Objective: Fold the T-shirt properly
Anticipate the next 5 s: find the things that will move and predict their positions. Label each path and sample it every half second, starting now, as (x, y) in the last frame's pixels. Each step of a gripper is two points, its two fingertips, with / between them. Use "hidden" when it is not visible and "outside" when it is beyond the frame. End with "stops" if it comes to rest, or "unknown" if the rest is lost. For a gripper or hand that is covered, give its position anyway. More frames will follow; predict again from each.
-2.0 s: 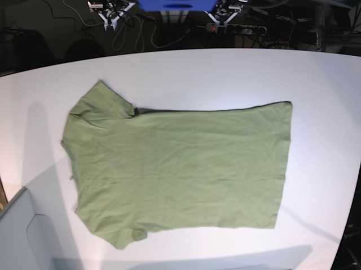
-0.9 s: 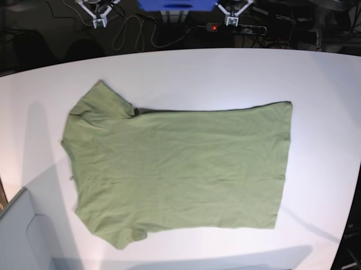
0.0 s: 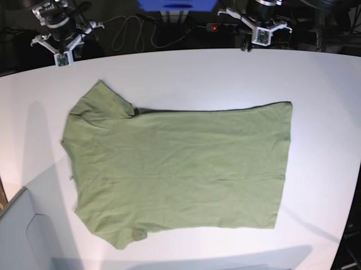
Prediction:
green T-shirt: (173, 167) (173, 167) (173, 167) (173, 167) (173, 167) (173, 167) (173, 167) (173, 166) (174, 162) (176, 158) (177, 156)
robot's left gripper: (254, 49)/(250, 48) (288, 98)/(270, 99) (307, 93)/(293, 99) (300, 103)/(287, 108) (291, 104)/(291, 105) (291, 104)/(290, 105) (291, 104)/(290, 105) (291, 101)/(290, 102) (298, 88)/(297, 88) (302, 83)/(302, 83) (307, 107)/(306, 108)
robot's right gripper: (71, 61)/(66, 61) (88, 80)/(69, 83) (90, 85)/(70, 87) (89, 86)/(70, 89) (91, 93)/(72, 95) (102, 92)/(84, 93) (100, 96)/(85, 97) (94, 85)/(93, 85) (84, 85)/(83, 85) (85, 90)/(84, 90) (83, 121)/(82, 121)

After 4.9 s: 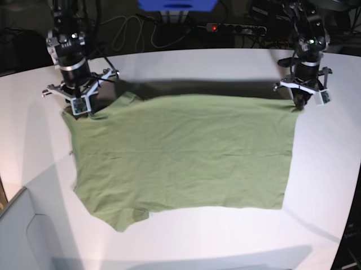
green T-shirt: (177, 155) (178, 160) (178, 160) (178, 160) (178, 160) (178, 160) (178, 160) (178, 160) (179, 160) (178, 158) (177, 162)
robot's left gripper: (307, 103)/(306, 104) (308, 120)/(307, 121) (306, 127)/(305, 127) (310, 127)/(302, 132) (321, 112)/(310, 120) (311, 118)/(299, 126) (306, 120)/(304, 122) (305, 118)/(305, 119) (305, 117)/(305, 117) (308, 119)/(307, 119) (312, 129)/(312, 129)
robot's right gripper: (83, 118)/(82, 118) (82, 137)/(81, 137) (89, 134)/(88, 135) (94, 133)/(80, 135) (93, 126)/(78, 129) (82, 118)/(62, 119) (77, 120)/(57, 121) (72, 120)/(54, 120) (74, 118)/(73, 119) (64, 131)/(62, 131) (56, 149)/(55, 150)

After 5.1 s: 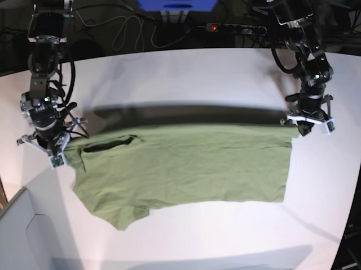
green T-shirt: (177, 163) (178, 163) (178, 164) (178, 161) (178, 161) (178, 156) (177, 140) (176, 130) stops
robot's left gripper: (313, 131)/(312, 132) (312, 134)/(311, 134) (316, 131)/(316, 131) (313, 128)/(313, 129) (314, 129)/(314, 129) (311, 114)/(311, 114) (309, 97)/(309, 97) (308, 84)/(308, 84) (308, 76)/(302, 79) (334, 90)/(318, 100) (340, 129)/(326, 140)
robot's right gripper: (55, 154)/(53, 155) (59, 158)/(57, 158) (62, 155)/(60, 155) (58, 157)/(56, 157) (59, 154)/(58, 154) (62, 135)/(60, 135) (62, 108)/(61, 108) (61, 91)/(60, 92) (67, 90)/(53, 93) (56, 114)/(35, 117) (74, 153)/(52, 157)

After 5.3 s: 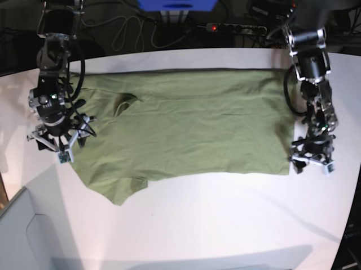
green T-shirt: (176, 128) (176, 128) (176, 128) (176, 128) (176, 128) (176, 128) (176, 128) (175, 126) (173, 122) (172, 118) (171, 115)
robot's left gripper: (321, 161)/(306, 169) (304, 177)/(287, 182) (294, 172)/(291, 173) (293, 172)/(292, 172) (293, 170)/(292, 171) (292, 170)/(292, 170) (288, 168)/(288, 169) (293, 164)/(293, 165) (299, 162)/(298, 162) (293, 152)/(292, 152) (292, 147)/(291, 147)
robot's right gripper: (75, 151)/(55, 154) (76, 146)/(55, 149) (75, 147)/(55, 151) (85, 190)/(64, 191) (95, 193)/(76, 193) (85, 190)/(83, 190) (79, 195)/(78, 195) (75, 188)/(73, 188) (66, 185)/(64, 185) (64, 175)/(62, 175) (64, 168)/(63, 168)

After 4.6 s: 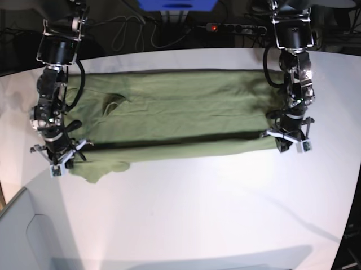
robot's left gripper: (291, 150)/(290, 150) (291, 144)/(290, 144) (291, 140)/(290, 140) (295, 136)/(285, 140) (292, 138)/(287, 139) (292, 141)/(289, 142) (293, 138)/(284, 141) (293, 140)/(285, 142) (293, 140)/(285, 142) (290, 142)/(289, 143) (290, 144)/(289, 144)
robot's right gripper: (64, 172)/(63, 172) (64, 167)/(63, 167) (72, 163)/(56, 163) (71, 168)/(53, 169) (71, 170)/(53, 171) (71, 173)/(53, 174) (71, 173)/(53, 174) (71, 173)/(53, 174) (71, 173)/(53, 174) (71, 182)/(52, 182) (96, 188)/(79, 191)

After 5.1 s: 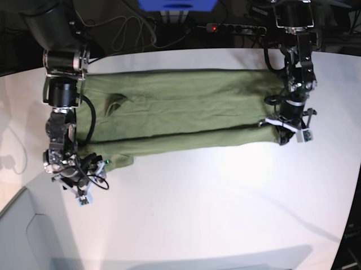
robot's left gripper: (290, 144)/(289, 144) (290, 144)/(289, 144) (290, 143)/(289, 144) (290, 143)/(289, 143) (290, 143)/(289, 144) (296, 141)/(296, 141) stops
robot's right gripper: (97, 185)/(80, 188) (96, 183)/(82, 186) (98, 179)/(88, 181) (89, 178)/(88, 178) (84, 175)/(84, 175) (86, 149)/(85, 149) (87, 139)/(86, 140) (72, 164)/(72, 164) (83, 187)/(82, 187) (93, 194)/(92, 194) (88, 189)/(87, 189)

